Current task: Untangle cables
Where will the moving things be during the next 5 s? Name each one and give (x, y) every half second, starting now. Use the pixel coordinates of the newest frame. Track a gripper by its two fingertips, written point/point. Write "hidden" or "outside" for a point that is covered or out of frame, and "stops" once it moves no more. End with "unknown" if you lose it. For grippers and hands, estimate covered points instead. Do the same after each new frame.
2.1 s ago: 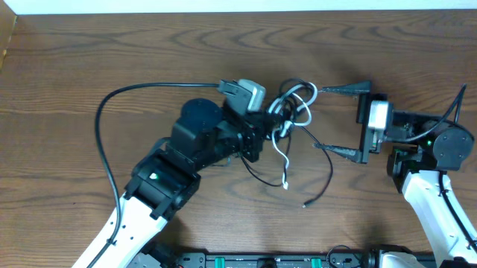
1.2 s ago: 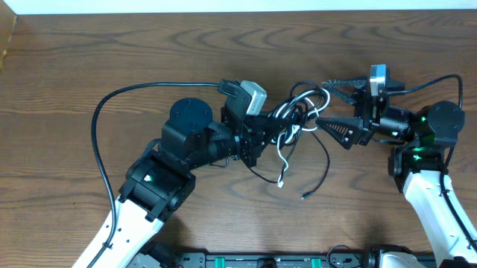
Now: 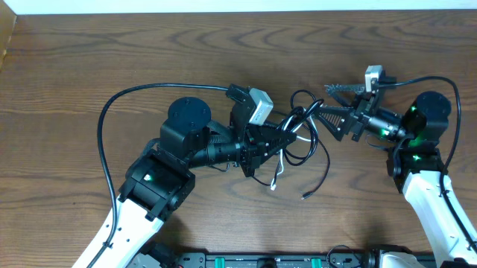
white cable: (297, 135) (303, 144) (289, 134) (284, 131) (283, 127) (288, 121) (296, 126) (301, 128) (303, 129) (308, 126) (299, 123)
long black cable: (282, 145) (280, 147) (272, 139) (269, 136) (268, 132) (272, 127) (276, 135) (276, 138) (275, 138) (278, 126) (281, 124)
short black cable: (307, 139) (307, 144) (301, 133) (299, 128) (297, 125) (301, 122) (307, 128) (309, 130) (310, 130) (312, 122) (305, 123)
robot's left gripper: (295, 134)/(296, 136) (296, 137)/(296, 138) (282, 122)/(282, 124) (277, 118)/(278, 119) (276, 113)/(277, 114) (278, 107)/(279, 109) (298, 123)/(299, 124) (312, 131)/(313, 132) (320, 146)/(320, 147) (309, 141)/(310, 143) (285, 115)/(286, 116)
robot's right gripper: (315, 109)/(328, 91) (318, 102)/(337, 93) (313, 115)/(325, 101) (314, 126)/(319, 104) (315, 131)/(317, 107) (304, 131)/(307, 106) (293, 117)/(302, 97) (293, 112)/(307, 99) (299, 111)/(320, 106) (307, 105)/(331, 103) (312, 109)/(312, 109)

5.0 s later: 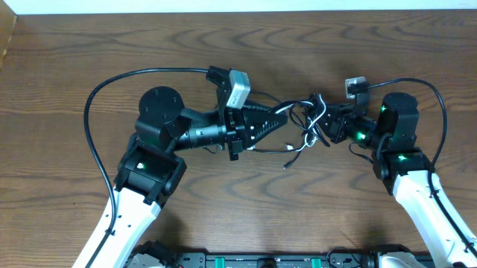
white cable: (300, 124) (290, 120) (285, 118) (287, 118) (295, 119) (312, 116) (306, 128) (303, 136) (300, 144) (298, 150) (298, 153)
long black cable: (282, 124) (276, 121) (272, 121) (272, 122) (277, 123) (291, 130) (291, 132) (292, 133) stops
short black cable: (306, 124) (296, 120) (289, 121) (289, 122) (294, 123) (313, 107) (303, 120) (298, 131) (295, 142) (292, 149) (292, 151)
robot's left gripper: (286, 116)/(286, 117) (268, 104)/(269, 105) (243, 105)/(251, 109) (236, 108)/(253, 114) (227, 107)/(251, 128) (226, 107)/(251, 131) (230, 106)/(254, 126) (254, 121)/(271, 147) (272, 133)/(285, 162) (264, 125)/(282, 151) (266, 127)/(283, 153)
robot's right gripper: (312, 108)/(314, 108) (306, 110)/(306, 110) (302, 106)/(302, 106) (301, 107)/(301, 107) (315, 98)/(315, 98) (319, 95)/(319, 95) (318, 98)/(318, 98) (317, 109)/(317, 109) (307, 121)/(307, 121) (301, 128)/(301, 128) (302, 130)/(302, 130)

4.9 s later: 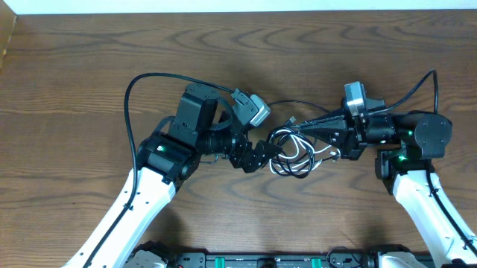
white cable: (297, 153) (298, 154) (296, 150) (288, 138) (281, 125) (274, 113) (273, 110) (247, 90) (250, 92) (272, 107) (252, 94)
long black cable: (294, 136) (295, 137) (293, 137) (285, 134) (277, 128) (269, 122) (268, 121) (249, 117) (246, 120) (259, 128) (248, 122)
short black cable: (291, 150) (293, 152) (295, 150) (291, 136) (285, 121) (279, 108) (278, 106) (260, 97) (257, 97) (275, 108) (258, 98)
robot's left gripper: (263, 124)/(281, 150) (273, 136)/(288, 163) (283, 148)/(283, 149) (277, 136)/(278, 137) (258, 119)/(259, 120) (258, 104)/(260, 105) (261, 106)/(263, 107) (228, 87)/(230, 88) (229, 87)/(231, 88) (265, 97)/(267, 98) (267, 98)/(268, 100)
robot's right gripper: (301, 129)/(301, 129) (302, 130)/(302, 130) (302, 132)/(302, 128) (305, 155)/(298, 115) (302, 147)/(297, 116) (289, 125)/(293, 113) (283, 120)/(283, 119) (293, 144)/(293, 144) (284, 136)/(301, 129) (279, 130)/(286, 113) (279, 126)/(279, 126)

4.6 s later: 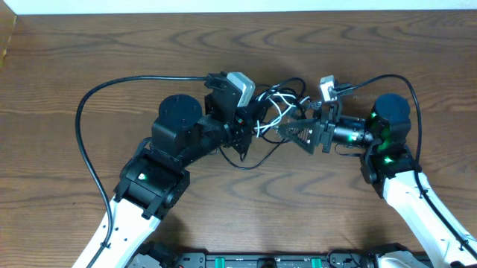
white cable: (276, 109) (249, 92) (222, 75) (232, 81) (270, 106) (279, 109) (282, 111) (277, 112) (269, 113) (253, 101) (256, 99)
long black cable: (261, 130) (246, 121) (230, 113) (234, 116) (252, 129) (253, 132) (253, 134) (250, 134) (245, 132) (231, 127) (233, 128)
short black cable: (277, 110) (255, 96) (233, 82) (241, 87) (272, 111) (280, 114) (282, 116) (274, 117) (266, 117) (250, 103) (252, 102)
robot's left gripper: (267, 99)/(268, 100) (265, 98)/(266, 99) (207, 68)/(209, 68) (224, 72)/(226, 73) (268, 97)/(270, 98) (280, 92)/(281, 94) (287, 88)/(288, 89) (274, 79)/(276, 80) (263, 71)/(265, 72) (240, 65)/(241, 65) (246, 83)/(247, 83)
robot's right gripper: (280, 127)/(285, 112) (278, 129)/(278, 129) (279, 146)/(279, 146) (275, 144)/(282, 136) (275, 136)/(283, 128) (268, 137)/(276, 131) (261, 151)/(277, 148) (271, 154)/(278, 153) (274, 156)/(274, 156) (261, 140)/(261, 140) (256, 120)/(256, 120)

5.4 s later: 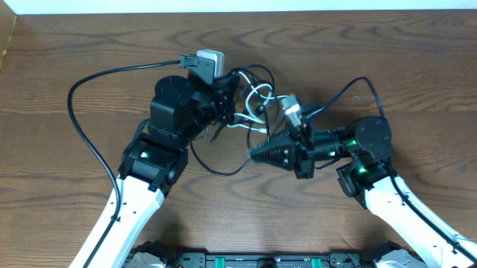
white cable: (256, 104) (242, 83) (228, 87) (232, 110) (244, 136) (247, 141) (258, 149) (256, 130) (229, 103) (225, 101) (240, 109)
long black cable: (233, 128) (230, 122) (221, 119) (219, 132) (220, 149) (221, 150) (227, 162) (229, 168) (222, 161) (220, 159) (224, 164)
short black cable: (253, 106) (245, 108) (230, 100) (227, 110) (231, 127) (239, 131) (254, 148) (257, 130) (229, 106) (220, 109) (233, 118)
robot's left gripper: (234, 74)/(235, 74) (217, 56)/(219, 56) (195, 63)/(197, 63) (239, 120)/(240, 121) (248, 127)/(249, 129) (251, 125)/(252, 127) (257, 137)/(257, 139) (257, 116)/(258, 117) (208, 69)/(209, 69) (206, 68)/(207, 68) (231, 76)/(232, 75)
robot's right gripper: (253, 158)/(253, 158) (253, 170)/(253, 170) (260, 157)/(282, 154) (258, 136)/(281, 130) (259, 119)/(282, 112) (292, 128)/(315, 133) (270, 126)/(281, 115) (270, 134)/(285, 132) (271, 140)/(286, 140) (262, 126)/(269, 119) (247, 126)/(262, 127)

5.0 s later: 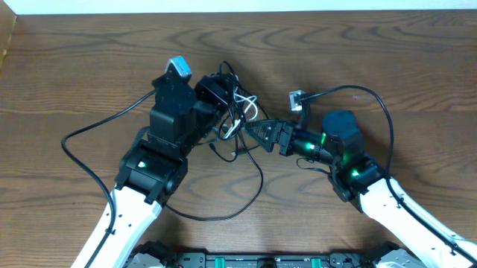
white cable: (240, 109) (243, 112) (248, 110) (264, 112) (252, 111) (222, 96) (214, 98) (226, 107) (254, 132) (252, 134) (253, 136)
long black cable: (224, 164) (227, 164) (229, 164) (235, 163) (238, 165) (240, 172) (236, 178) (235, 184) (246, 189) stops
short black cable: (233, 118) (234, 119) (237, 117) (253, 116) (260, 113) (252, 109) (229, 112) (222, 118) (255, 141) (251, 140) (255, 144)
robot's left gripper: (231, 76)/(232, 75) (236, 78)/(237, 77) (239, 79)/(240, 78) (269, 86)/(270, 85) (234, 70)/(234, 69) (198, 62)/(198, 61) (193, 59)/(193, 58) (226, 80)/(227, 80) (256, 128)/(256, 129) stops
robot's right gripper: (247, 126)/(262, 127) (251, 125)/(267, 127) (247, 124)/(261, 123) (253, 133)/(271, 137) (285, 137)/(306, 147) (308, 134)/(328, 147) (276, 150)/(288, 140) (275, 139)/(282, 124) (273, 118)/(278, 108) (270, 118)/(274, 109) (259, 126)/(261, 112)

